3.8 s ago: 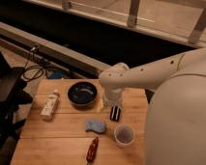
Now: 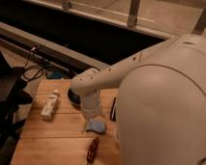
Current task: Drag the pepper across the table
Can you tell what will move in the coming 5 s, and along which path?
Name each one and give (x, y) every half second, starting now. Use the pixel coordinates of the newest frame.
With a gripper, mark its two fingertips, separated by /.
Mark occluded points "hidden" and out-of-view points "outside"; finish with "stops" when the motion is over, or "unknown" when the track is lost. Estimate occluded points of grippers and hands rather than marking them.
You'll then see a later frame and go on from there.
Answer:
robot's right gripper: (85, 132)/(107, 120) (83, 136)/(104, 122) (81, 140)/(101, 124) (80, 141)/(101, 128) (86, 142)/(110, 138) (91, 142)/(115, 141) (86, 144)/(111, 142) (83, 145)/(108, 142) (81, 148)/(106, 144) (81, 150)/(105, 147) (83, 151)/(107, 149)

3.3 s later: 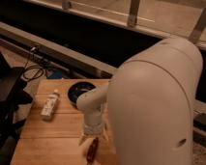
dark red pepper: (92, 151) (92, 151) (92, 151) (92, 151) (92, 151) (92, 151) (92, 151) (91, 152) (84, 153) (77, 155) (69, 156)
robot's right gripper: (84, 145)/(108, 142) (81, 147)/(105, 144) (81, 149)/(105, 145) (82, 151)/(106, 149) (83, 151)/(107, 149) (83, 151)/(106, 149) (88, 152)/(99, 151) (92, 152)/(93, 152) (87, 153)/(88, 153) (78, 155)/(79, 154) (69, 156)/(71, 155)

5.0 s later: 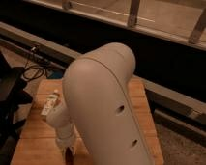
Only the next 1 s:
robot's right gripper: (69, 156)/(71, 155) (65, 155)/(69, 153) (63, 155)/(69, 153)

